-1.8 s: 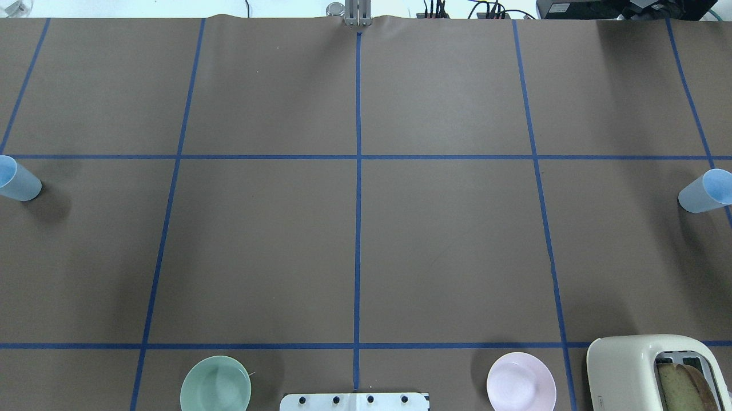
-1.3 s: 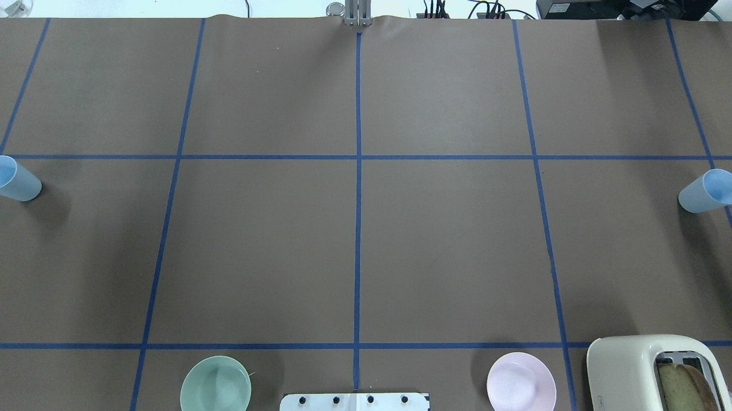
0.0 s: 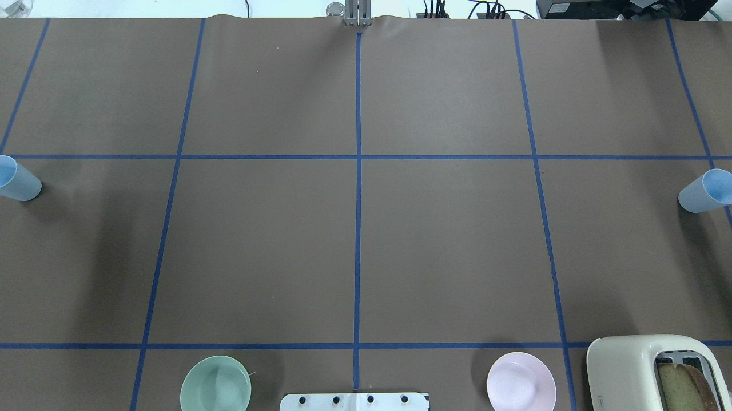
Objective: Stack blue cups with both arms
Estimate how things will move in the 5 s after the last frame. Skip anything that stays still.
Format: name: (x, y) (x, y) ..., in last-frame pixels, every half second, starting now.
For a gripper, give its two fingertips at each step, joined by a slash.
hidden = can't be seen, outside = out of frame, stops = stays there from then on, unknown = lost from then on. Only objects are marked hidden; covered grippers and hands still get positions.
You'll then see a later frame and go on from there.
light blue cup: (15, 178) (15, 178) (15, 178) (15, 178) (15, 178) (17, 174) (24, 163) (50, 136) (121, 138) (162, 148) (200, 159)
robot's left gripper: outside outside outside outside outside/(2, 169) outside outside/(1, 158) (27, 130)/(29, 130) (101, 133)/(102, 133) (155, 147)/(156, 147) (194, 160)/(195, 159)
robot's right gripper: outside outside outside outside outside outside outside outside (721, 174)/outside (723, 181)/outside (726, 188)/outside

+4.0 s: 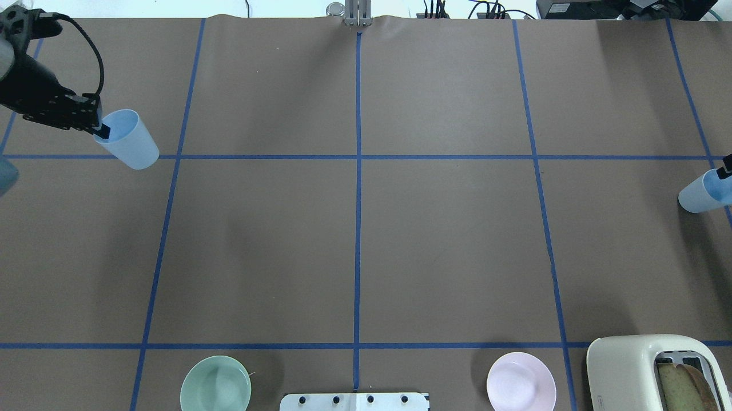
light blue cup: (126, 138) (164, 149) (202, 159) (239, 171) (270, 191) (302, 206) (327, 213) (346, 219) (350, 222) (354, 226) (352, 232)
light blue cup: (707, 191) (707, 191) (707, 191) (707, 191) (708, 188) (704, 178) (700, 148) (694, 121) (684, 101) (677, 86) (675, 79)
robot's left gripper: (105, 134)/(106, 134) (158, 148)/(159, 148) (195, 160)/(197, 160) (218, 170)/(220, 169) (246, 187)/(247, 186) (285, 205)/(287, 205) (311, 213)/(312, 212) (329, 219)/(330, 219) (333, 221)/(334, 221) (334, 223)/(335, 223) (324, 225)/(351, 220)
robot's right gripper: (721, 175)/outside (723, 181)/outside (726, 188)/outside (725, 190)/outside (730, 189)/outside (725, 178)/(728, 178) (726, 152)/(727, 152) (714, 108)/(716, 108) (705, 84)/(707, 84) (702, 80)/(704, 81) (700, 73)/(702, 74)

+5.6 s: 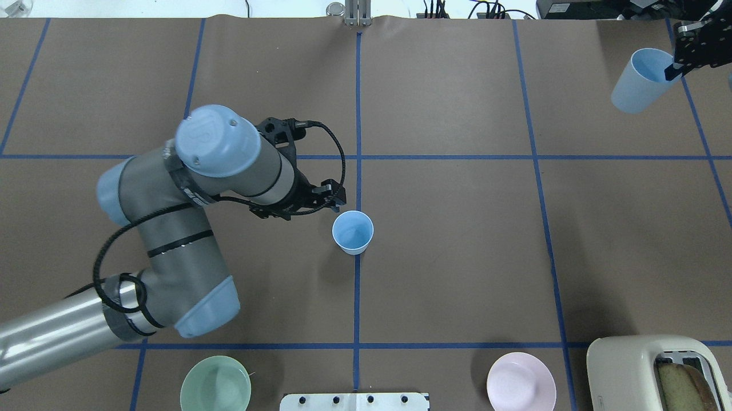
light blue cup: (643, 80) (577, 89) (509, 106) (437, 135) (388, 167) (357, 181) (348, 192) (346, 202) (347, 204) (347, 210) (351, 217)
robot's left gripper: (291, 213)/(336, 206) (224, 179)/(268, 177) (146, 148)/(189, 150) (89, 137)/(131, 141) (56, 134)/(97, 140) (48, 139)/(88, 144) (44, 137)/(85, 142) (8, 134)/(47, 136) outside outside outside
robot's right gripper: (668, 76)/(670, 77) (605, 88)/(608, 88) (532, 106)/(534, 107) (459, 139)/(462, 140) (409, 170)/(411, 171) (379, 182)/(381, 183) (367, 194)/(370, 195) (366, 204)/(368, 204) (366, 205)/(368, 206) (367, 211)/(369, 212) (370, 220)/(373, 221)

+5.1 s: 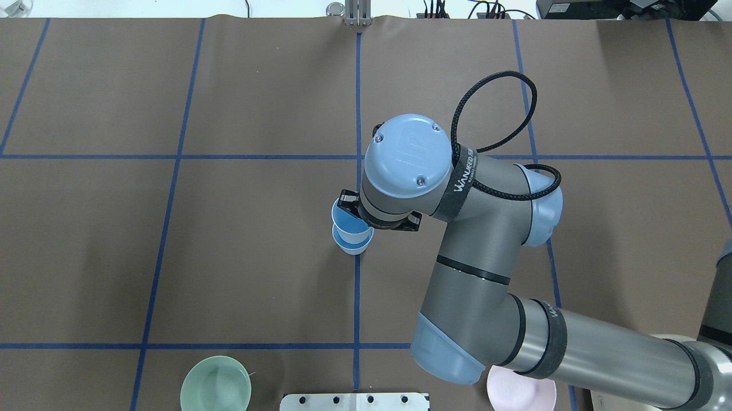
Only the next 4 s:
robot's right gripper: (372, 221)/(375, 222) (373, 224)/(375, 225) (369, 225)/(371, 225) (362, 221)/(379, 225) (364, 185)/(412, 198) (438, 127)/(488, 139) (575, 88)/(627, 89) (720, 88)/outside outside

